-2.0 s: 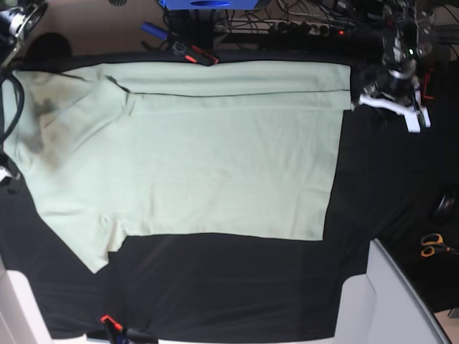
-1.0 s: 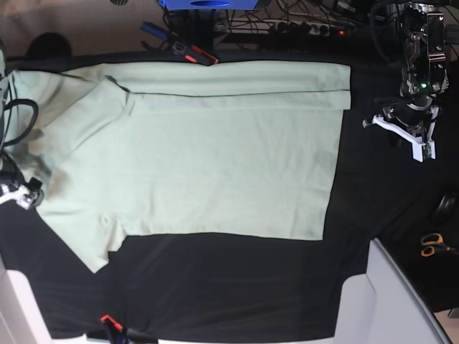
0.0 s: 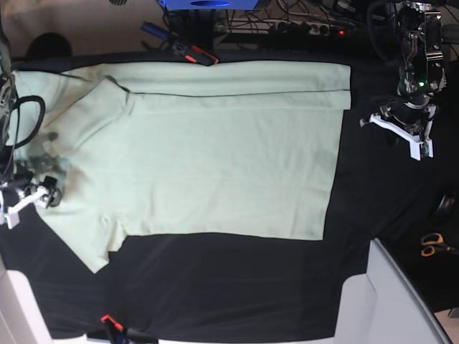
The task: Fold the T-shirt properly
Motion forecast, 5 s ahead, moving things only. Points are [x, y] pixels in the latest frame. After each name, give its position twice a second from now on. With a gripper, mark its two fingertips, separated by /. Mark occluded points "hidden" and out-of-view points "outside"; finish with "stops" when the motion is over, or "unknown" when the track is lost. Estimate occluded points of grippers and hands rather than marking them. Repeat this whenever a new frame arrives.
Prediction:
pale green T-shirt: [178, 153] [178, 153] [178, 153] [178, 153] [178, 153] [178, 152] [178, 152] [178, 151] [178, 148] [177, 142] [175, 139]
robot's left gripper: [388, 138]/[388, 138] [390, 149]/[383, 150] [385, 184]/[367, 193] [347, 208]/[326, 215] [330, 207]/[309, 215] [319, 208]/[303, 214] [315, 208]/[314, 208] [313, 209]/[312, 209] [322, 199]/[321, 199] [322, 193]/[321, 193] [324, 175]/[323, 175]
robot's right gripper: [60, 200]/[37, 191] [48, 198]/[46, 198] [48, 200]/[46, 200] [48, 200]/[47, 199] [49, 196]/[47, 195] [48, 196]/[46, 195] [47, 202]/[45, 201] [42, 205]/[42, 205] [42, 204]/[41, 203] [27, 197]/[26, 196] [29, 185]/[28, 185]

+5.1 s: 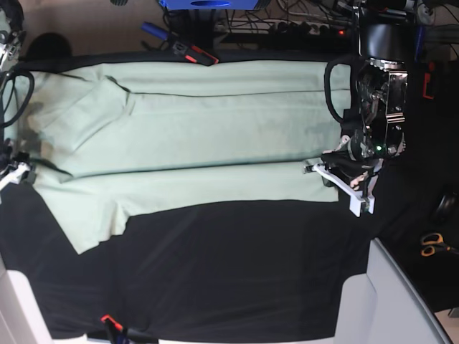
robot's left gripper: [328, 176]/[325, 176] [377, 189]/[359, 196] [381, 184]/[364, 191] [382, 184]/[364, 191] [382, 186]/[363, 193] [362, 189]/[338, 202] [346, 187]/[323, 201] [332, 189]/[307, 200] [325, 186]/[311, 192] [319, 187]/[318, 188] [309, 200]/[308, 201]
robot's right gripper: [34, 180]/[27, 178] [36, 216]/[17, 210] [38, 204]/[20, 194] [49, 194]/[31, 184] [47, 189]/[45, 188] [47, 189]/[46, 188] [47, 189]/[46, 188] [47, 189]/[46, 188] [47, 189]/[46, 188] [47, 189]/[46, 188] [39, 207]/[38, 206]

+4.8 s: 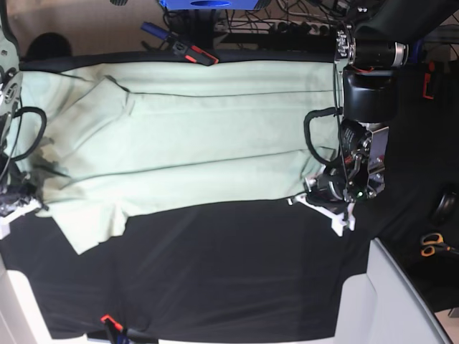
pale green T-shirt: [174, 139] [174, 141] [174, 146] [175, 150] [175, 147] [174, 136] [173, 131] [172, 126] [171, 124] stops
robot's left gripper: [309, 188]/[307, 188] [312, 217]/[311, 217] [339, 232]/[337, 232] [339, 225]/[338, 225] [344, 225]/[343, 226] [339, 190]/[338, 190] [338, 158]/[336, 158] [338, 143]/[336, 144] [338, 136]/[337, 137] [339, 132]/[338, 133] [337, 130]/[336, 130]
robot's right gripper: [40, 206]/[39, 205] [38, 214]/[37, 214] [35, 229]/[34, 229] [28, 226]/[27, 226] [28, 221]/[27, 220] [24, 205]/[23, 204] [28, 177]/[27, 177] [33, 164]/[32, 164] [32, 163]/[31, 163] [32, 153]/[31, 152] [32, 146]/[31, 146]

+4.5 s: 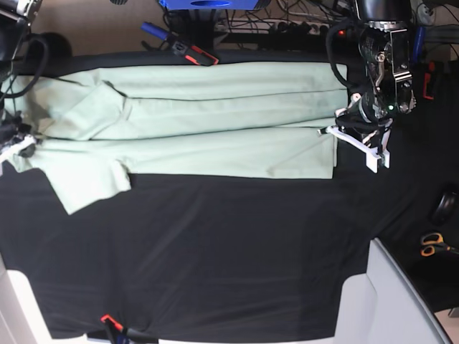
robot's left gripper: [339, 132]/[338, 133] [337, 130]/[336, 130] [354, 122]/[333, 126] [398, 98]/[377, 103] [406, 78]/[401, 79] [408, 78]/[403, 79] [407, 78]/[402, 79] [403, 81]/[398, 82] stops
robot's right gripper: [32, 153]/[31, 152] [32, 146]/[31, 146] [35, 166]/[20, 162] [65, 196]/[43, 192] [80, 198]/[58, 193] [78, 195]/[77, 194] [81, 181]/[80, 181] [71, 156]/[70, 156] [77, 131]/[76, 131] [64, 113]/[63, 113] [78, 100]/[72, 101]

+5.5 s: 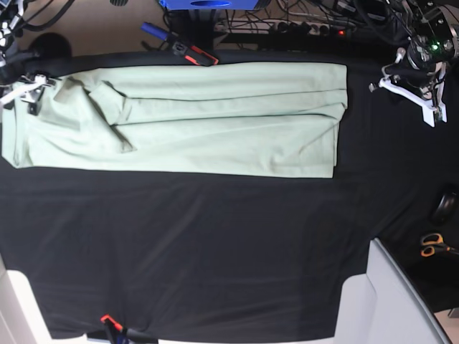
pale green T-shirt: [176, 119] [176, 119] [176, 119] [176, 120] [176, 119] [176, 119] [175, 118] [175, 118] [168, 118] [160, 118] [153, 119]
robot's left gripper: [402, 90]/[391, 93] [392, 108]/[359, 112] [375, 103]/[344, 109] [346, 117]/[314, 120] [336, 104]/[303, 105] [325, 117]/[300, 119] [308, 109]/[306, 110] [322, 118]/[320, 118] [281, 116]/[279, 116] [286, 120]/[283, 120] [262, 129]/[259, 129]
robot's right gripper: [35, 110]/[14, 104] [36, 109]/[12, 103] [45, 107]/[20, 105] [49, 102]/[24, 99] [49, 102]/[24, 100] [49, 97]/[25, 95] stops

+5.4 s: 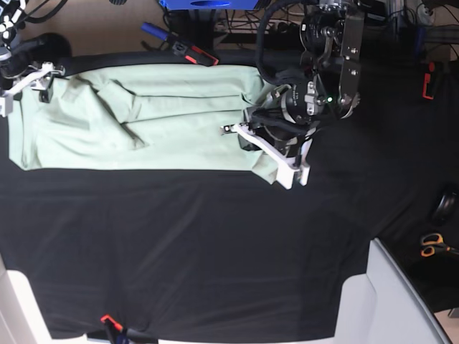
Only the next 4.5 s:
pale green T-shirt: [148, 119] [144, 119] [141, 119] [139, 119] stops
robot's left gripper: [242, 137]/[239, 137] [211, 115]/[208, 115] [215, 110]/[212, 109] [214, 116]/[211, 115] [204, 121]/[201, 120] [197, 120]/[195, 119] [200, 112]/[198, 110] [194, 118]/[191, 117] [193, 142]/[154, 115] [277, 149]/[267, 147]
robot's right gripper: [49, 98]/[24, 95] [49, 98]/[25, 95] [49, 97]/[25, 94] [49, 97]/[25, 94] [49, 97]/[25, 94] [49, 97]/[25, 94] [49, 97]/[25, 94] [52, 93]/[28, 90] [52, 94]/[28, 91] [92, 93]/[66, 99]

